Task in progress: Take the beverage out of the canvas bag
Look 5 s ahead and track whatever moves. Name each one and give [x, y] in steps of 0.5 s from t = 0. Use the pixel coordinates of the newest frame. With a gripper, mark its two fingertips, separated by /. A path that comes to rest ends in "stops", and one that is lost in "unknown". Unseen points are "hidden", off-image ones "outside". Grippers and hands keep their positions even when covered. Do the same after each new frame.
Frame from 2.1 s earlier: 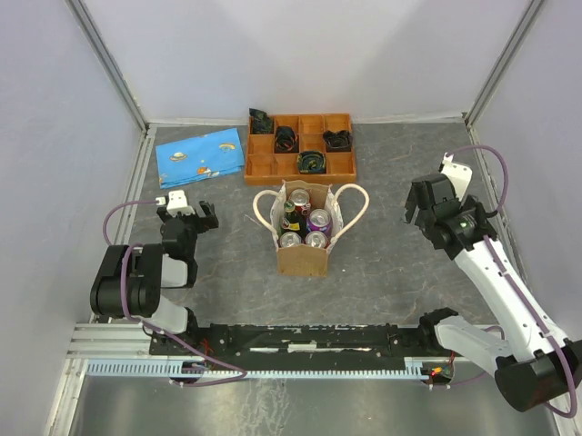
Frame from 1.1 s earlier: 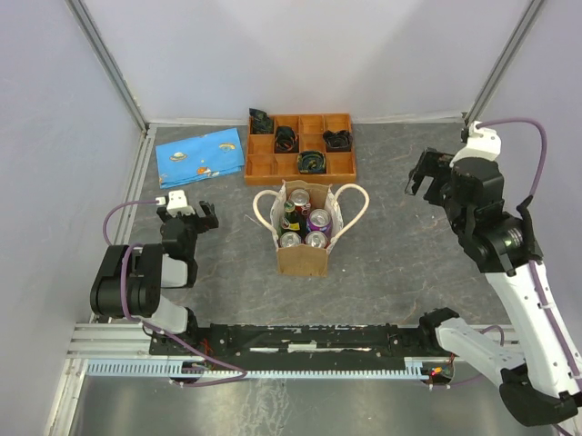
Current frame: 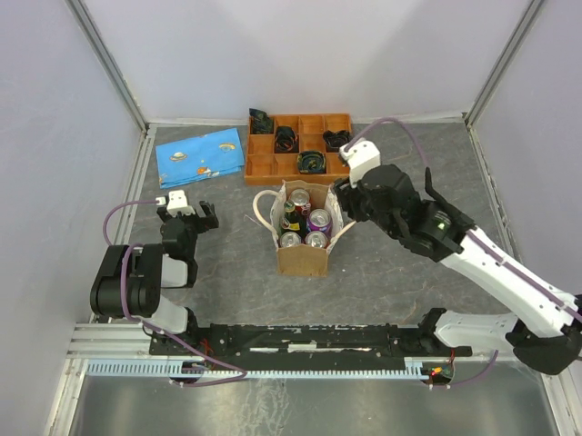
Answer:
red soda can: [316, 247] [316, 247] [316, 247] hidden hidden hidden hidden hidden hidden [401, 189] [399, 192]
robot's right gripper: [339, 199]/[358, 188] [316, 223]/[324, 216] [306, 255]/[326, 238] [306, 255]/[326, 238] [306, 252]/[324, 238] [312, 243]/[330, 229] [328, 191]/[352, 177] [396, 134]/[426, 131] [403, 171]/[427, 174] [393, 181]/[416, 184] [392, 187]/[414, 191]

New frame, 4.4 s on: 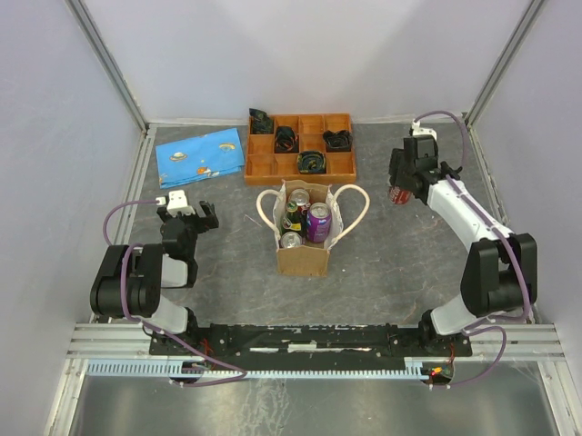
robot's right gripper: [394, 180]/[417, 183] [391, 188]/[414, 192] [388, 188]/[417, 195] [390, 151]/[423, 158] [330, 175]/[360, 166] [297, 222]/[322, 207] [288, 244]/[311, 228] [280, 254]/[304, 237] [281, 252]/[300, 239] [281, 253]/[298, 240] [284, 228]/[302, 211]

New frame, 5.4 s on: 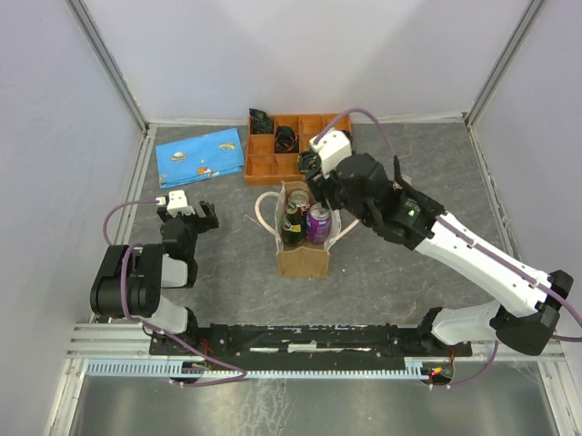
purple soda can: hidden hidden [380, 174] [368, 194] [364, 198] stops
robot's right gripper: [314, 187]/[336, 172] [387, 142]/[413, 139] [363, 164]/[386, 162] [358, 190]/[378, 189] [355, 192]/[375, 192] [354, 189]/[380, 188] [353, 143]/[381, 139] [316, 188]/[334, 173] [310, 210]/[324, 195] [310, 218]/[324, 203] [309, 225]/[323, 209]

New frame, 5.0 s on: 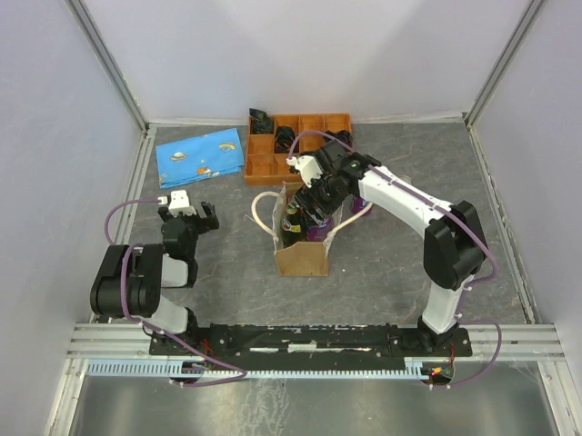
purple soda can: [318, 223] [318, 223] [323, 207] hidden hidden [419, 201] [409, 218] [406, 223] [404, 227] stops
robot's right gripper: [309, 225]/[323, 209] [311, 227]/[321, 216] [313, 218]/[326, 202] [322, 188]/[341, 172] [382, 138]/[411, 132] [407, 190]/[432, 192] [398, 212]/[421, 217] [396, 215]/[418, 221] [392, 217]/[420, 227] [399, 197]/[429, 208] [364, 156]/[398, 156]

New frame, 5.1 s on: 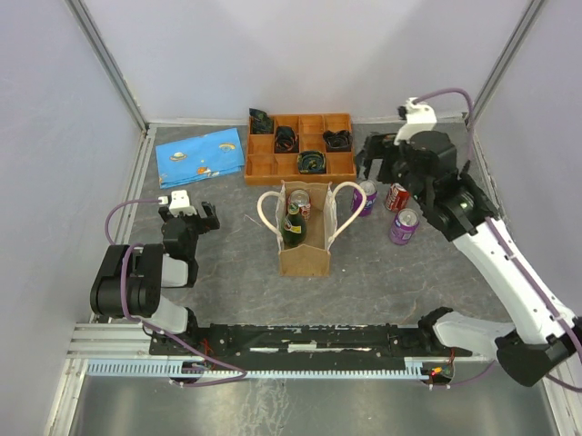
green glass bottle: [294, 226] [294, 226] [294, 226] [294, 226] [294, 226] [294, 226] [293, 213] [343, 177] [390, 171] [388, 200] [378, 206]
robot's right gripper: [355, 156]/[389, 154] [296, 177]/[327, 163] [288, 204]/[315, 188] [286, 214]/[302, 202] [285, 212]/[294, 206] [285, 211]/[293, 206] [283, 199]/[291, 193] [316, 150]/[327, 143] [402, 127]/[416, 126] [382, 170]/[394, 168] [374, 182]/[384, 180]

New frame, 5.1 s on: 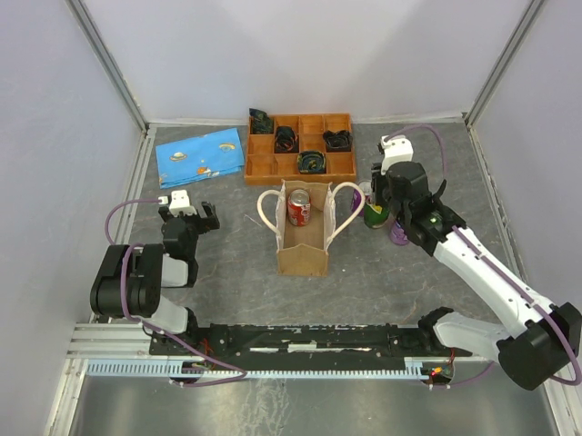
canvas bag: [304, 230] [304, 230] [304, 230] [304, 230] [304, 230] [304, 230] [304, 230] [304, 230] [300, 228] [296, 228] [292, 225]
green glass bottle: [377, 207] [372, 221] stops
red soda can: [299, 207] [299, 207] [299, 207] [299, 207] [299, 207] [299, 207] [299, 207] [299, 207] [297, 207] [285, 211] [276, 208]
robot's right gripper: [373, 182]/[384, 180] [370, 200]/[380, 199] [361, 196]/[390, 194] [372, 151]/[408, 151] [310, 158]/[342, 146] [284, 198]/[309, 184] [284, 206]/[310, 192] [287, 210]/[313, 197] [288, 208]/[308, 199] [277, 211]/[295, 200] [268, 206]/[285, 192]

